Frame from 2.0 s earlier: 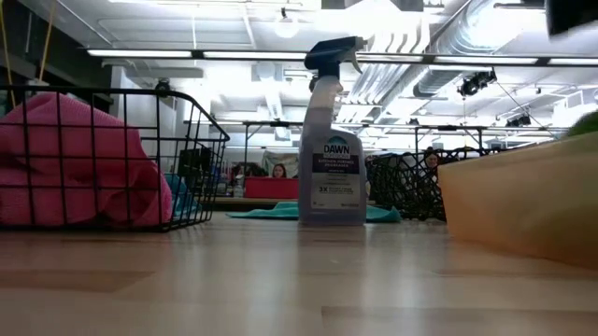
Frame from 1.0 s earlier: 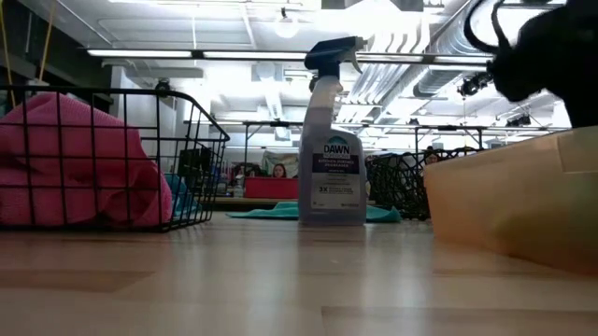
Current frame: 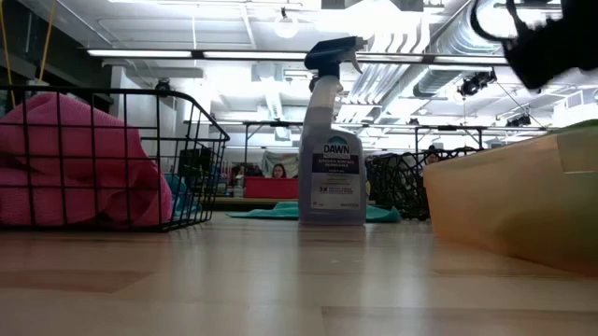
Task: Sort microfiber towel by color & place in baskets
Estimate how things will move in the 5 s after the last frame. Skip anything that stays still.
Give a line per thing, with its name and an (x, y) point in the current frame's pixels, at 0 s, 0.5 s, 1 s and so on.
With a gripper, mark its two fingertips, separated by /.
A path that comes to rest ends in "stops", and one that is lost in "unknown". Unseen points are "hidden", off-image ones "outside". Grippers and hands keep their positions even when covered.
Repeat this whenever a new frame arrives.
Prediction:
blue towel: (168, 196) (168, 196) (168, 196) (168, 196) (168, 198) (172, 203) (223, 78) (254, 3) hidden hidden hidden
robot's left gripper: outside outside (181, 71)/(193, 68) (160, 152)/(175, 151) (143, 186)/(160, 187) (153, 209)/(155, 209) (211, 53)/(211, 53) outside outside outside outside
robot's right gripper: outside (557, 29)/(570, 53) (482, 10)/(491, 34) (440, 30)/(459, 48) (426, 44)/(446, 59) (415, 35)/(434, 52) outside outside outside outside outside

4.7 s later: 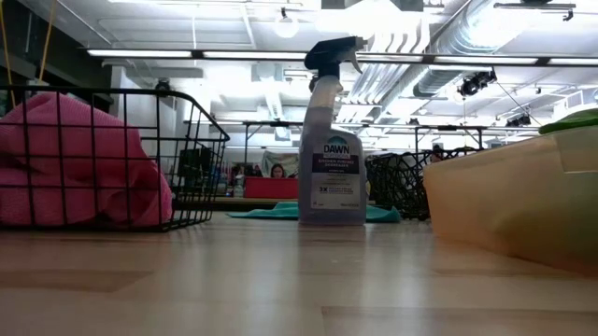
blue towel: hidden hidden (429, 13) (451, 119) (446, 172) (435, 196) stops
robot's left gripper: outside outside outside (215, 17)/outside outside stops
robot's right gripper: outside outside (426, 4)/(426, 4) (442, 114)/(442, 114) (443, 147)/(452, 150) (433, 132)/(457, 148) outside/(443, 14) outside outside outside outside

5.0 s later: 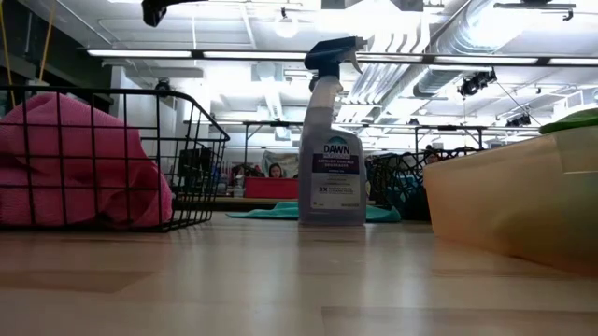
blue towel: hidden hidden (398, 9) (429, 128) (449, 154) (437, 178) stops
teal towel: (316, 212) (316, 212) (316, 212) (316, 212) (316, 212) (316, 212) (316, 212) (316, 212) (305, 206) (287, 196) (266, 157)
robot's left gripper: outside outside outside outside outside outside (241, 52)/(251, 31) (282, 144)/(295, 136) (269, 202)/(278, 201) (257, 219)/(259, 219) (261, 114)/(261, 114)
robot's right gripper: outside outside outside (442, 113)/(442, 113) (438, 116)/(453, 121) (395, 58)/(413, 79) (337, 36)/(347, 66) outside/(375, 26) outside/(389, 28) stops

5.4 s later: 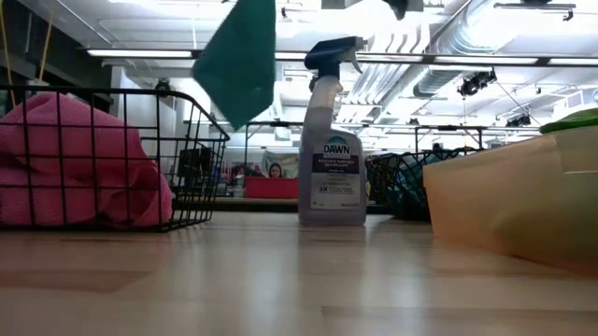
teal towel: (240, 62) (278, 11) (330, 7) (383, 2) (451, 14) (466, 92) (456, 159) (452, 171) stops
robot's left gripper: outside outside outside outside outside outside outside outside outside outside (164, 4)/(164, 4)
robot's right gripper: outside outside outside outside outside (448, 55)/(448, 55) (452, 160)/(452, 160) (460, 144)/(477, 149) (451, 117)/(474, 125) (420, 61)/(427, 71) (424, 28)/(424, 29)

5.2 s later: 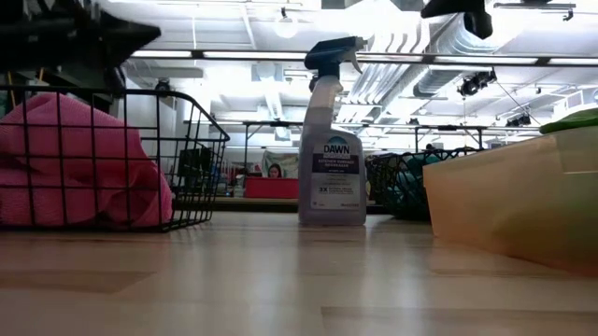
robot's left gripper: (160, 26)/(160, 26) (161, 45)/(161, 45) (161, 46)/(161, 46) (161, 46)/(161, 46) (161, 46)/(161, 46) (161, 48)/(161, 48) (162, 49)/(162, 49) (162, 49)/(162, 49) (159, 76)/(159, 76) (157, 89)/(157, 89) (157, 89)/(157, 89)
robot's right gripper: (424, 17)/(424, 17) outside outside (483, 7)/(483, 7) (489, 33)/(489, 33) (479, 95)/(479, 95) stops

